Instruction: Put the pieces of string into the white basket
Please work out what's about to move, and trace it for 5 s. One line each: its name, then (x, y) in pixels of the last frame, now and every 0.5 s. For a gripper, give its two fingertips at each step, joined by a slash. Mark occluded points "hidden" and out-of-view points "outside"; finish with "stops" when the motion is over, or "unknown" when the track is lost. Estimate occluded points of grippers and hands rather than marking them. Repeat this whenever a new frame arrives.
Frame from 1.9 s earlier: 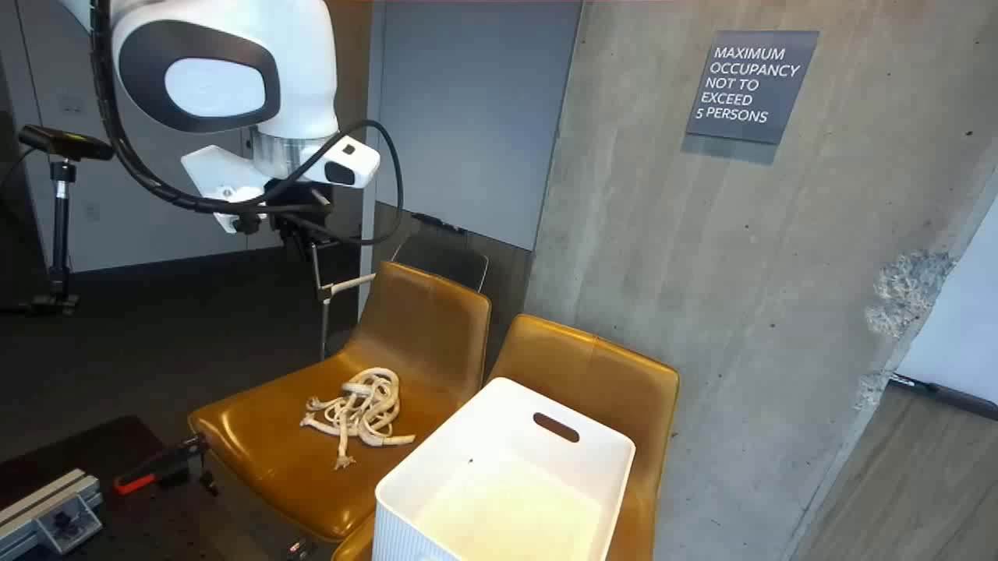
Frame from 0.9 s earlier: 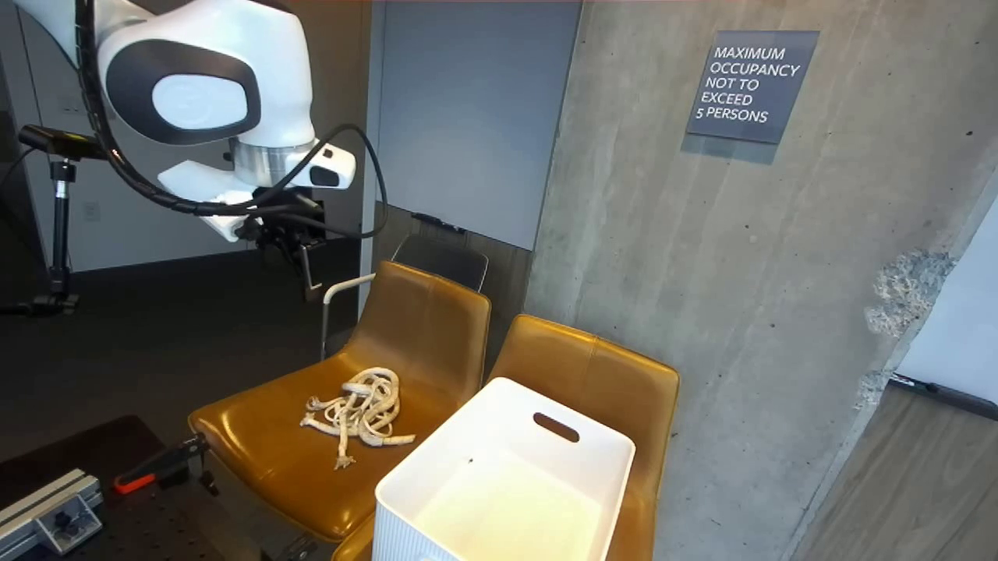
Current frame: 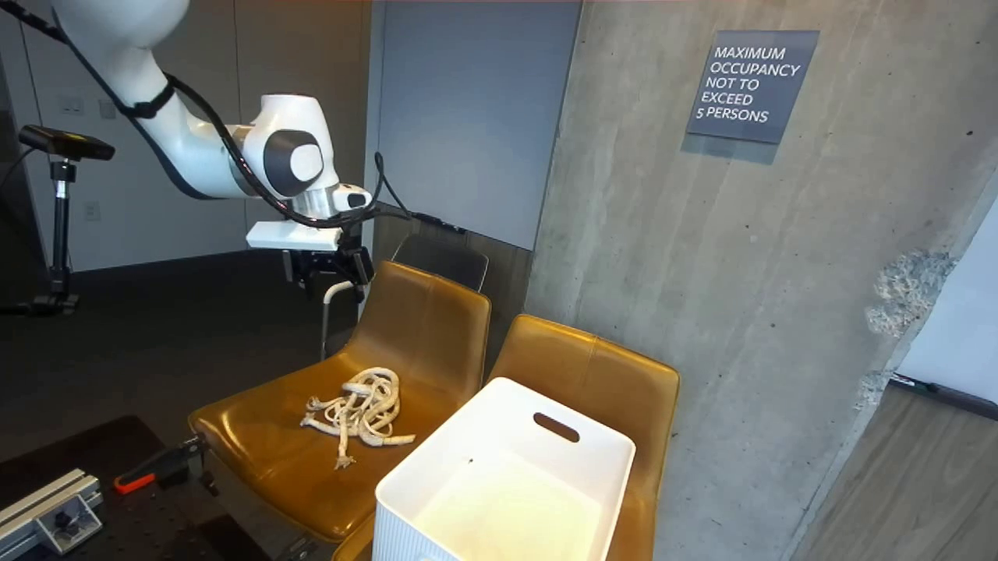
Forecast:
bundle of white strings: (360, 410) (360, 410) (361, 412) (362, 415) (368, 419) (377, 410) (400, 370) (439, 305) (502, 265) (602, 263) (562, 287)
gripper: (361, 299)/(317, 298) (390, 347)/(350, 346) (402, 389)/(363, 388) (394, 425)/(357, 422) (395, 439)/(370, 436) (396, 428)/(393, 427) (413, 360)/(413, 360) (455, 278)/(455, 278) (521, 213)/(521, 213) (623, 193)/(623, 193) (718, 229)/(718, 229)

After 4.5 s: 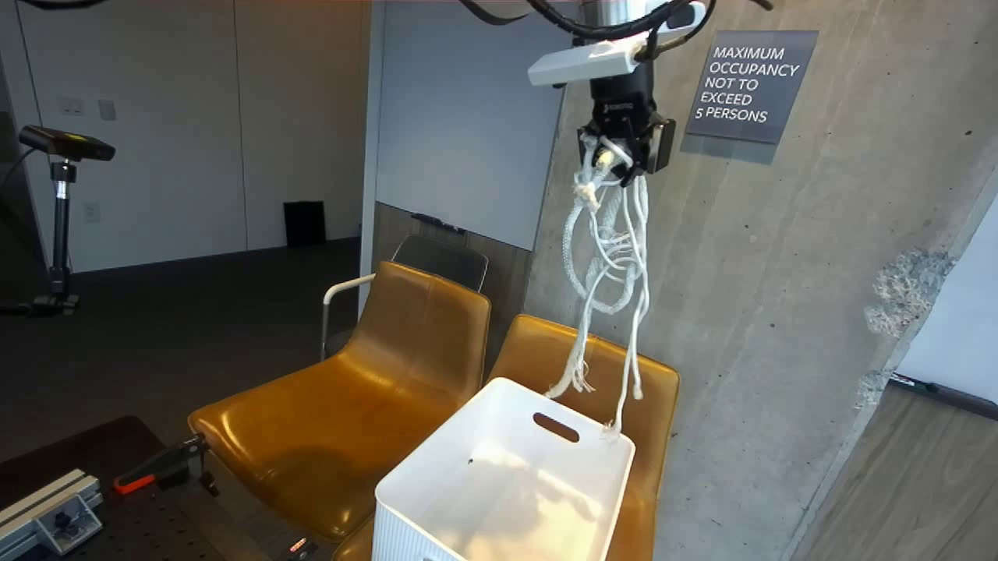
bundle of white strings: (608, 263) (558, 288) (509, 314) (464, 336) (444, 338) (508, 256) (556, 259) (574, 353) (571, 422) (560, 459) (549, 496)
gripper: (632, 193)/(632, 193) (714, 232)/(714, 232) (588, 229)/(588, 229) (468, 265)/(468, 265) (469, 243)/(469, 243) (536, 145)/(536, 145) (597, 121)/(597, 121) (603, 280)/(603, 280) (608, 337)/(583, 328) (606, 324)/(554, 306) (623, 328)/(570, 312)

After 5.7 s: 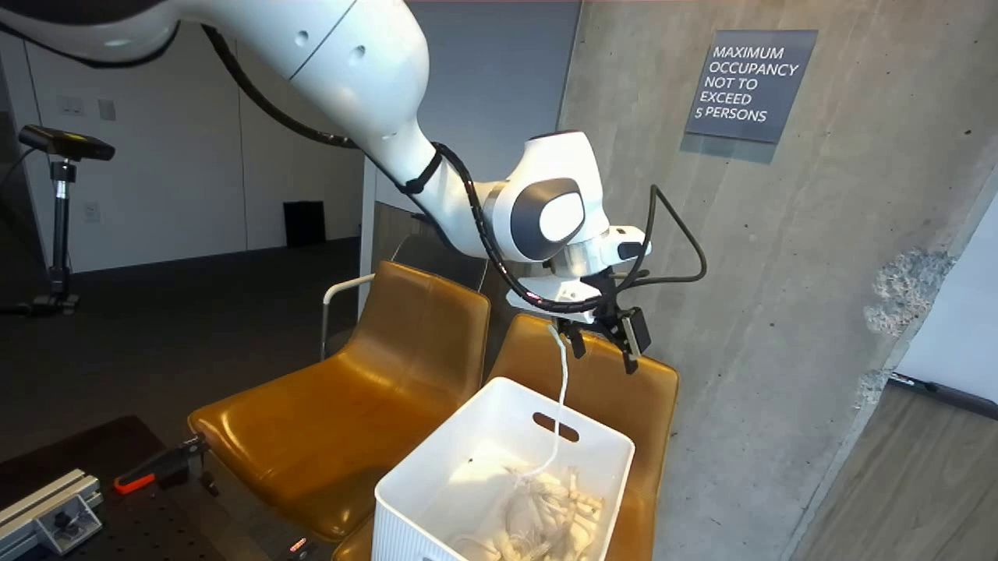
gripper: (632, 369)/(584, 355) (616, 374)/(571, 365) (614, 389)/(571, 380) (669, 363)/(623, 366) (667, 357)/(625, 367) (654, 363)/(616, 374) (653, 365)/(616, 375) (638, 377)/(613, 383) (622, 386)/(619, 387) (618, 389)/(616, 389) (626, 385)/(603, 390)

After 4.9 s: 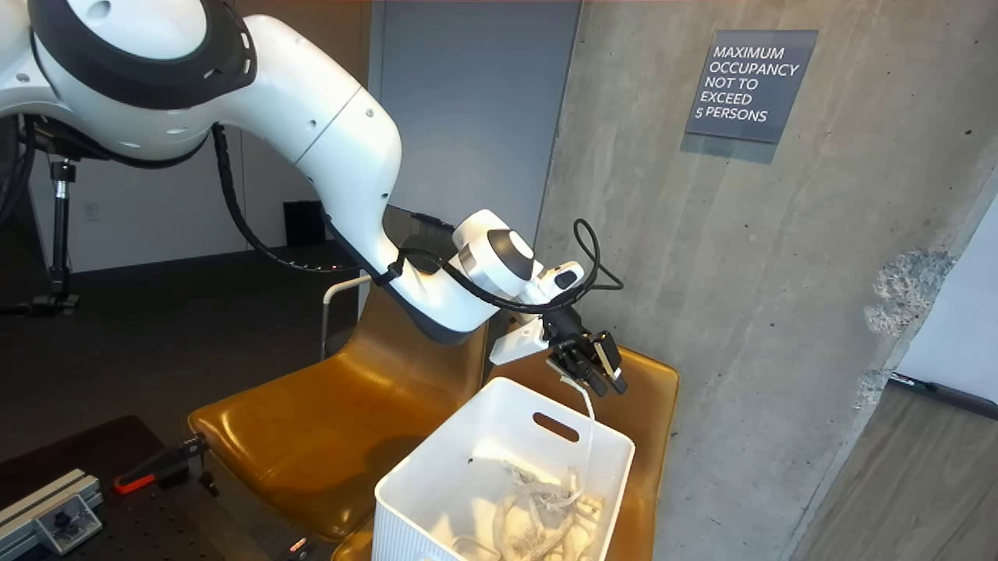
gripper: (624, 387)/(606, 390) (629, 379)/(592, 387) (612, 393)/(573, 400) (602, 411)/(563, 415) (563, 462)/(526, 462) (558, 481)/(521, 480) (564, 426)/(528, 426) (552, 392)/(517, 392) (553, 435)/(518, 433) (546, 452)/(511, 450) (530, 416)/(499, 418)

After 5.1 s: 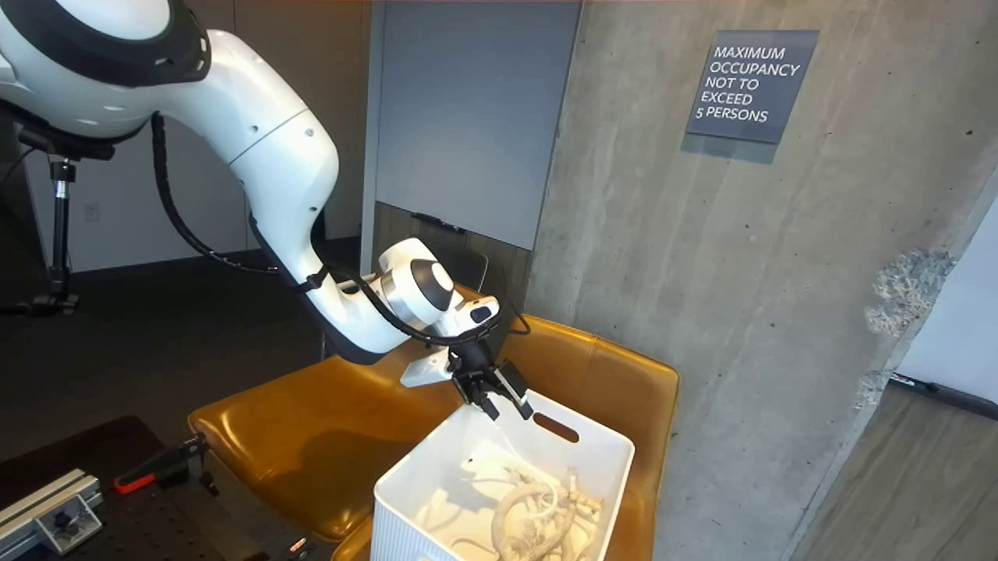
gripper: (529, 413)/(498, 415) (521, 402)/(492, 407) (529, 405)/(499, 409) (556, 412)/(524, 414) (542, 424)/(511, 426) (533, 432)/(503, 435) (533, 418)/(504, 423) (534, 410)/(504, 418) (527, 400)/(497, 411) (503, 399)/(473, 410) (502, 398)/(472, 407)

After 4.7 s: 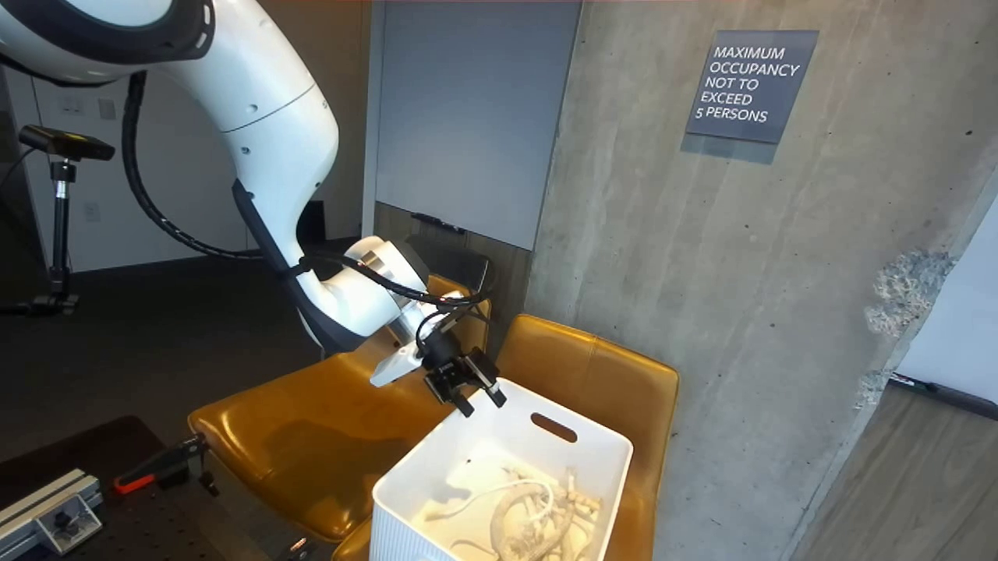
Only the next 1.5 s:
gripper: (503, 401)/(473, 411) (504, 379)/(474, 387) (515, 295)/(482, 301) (507, 298)/(474, 302)

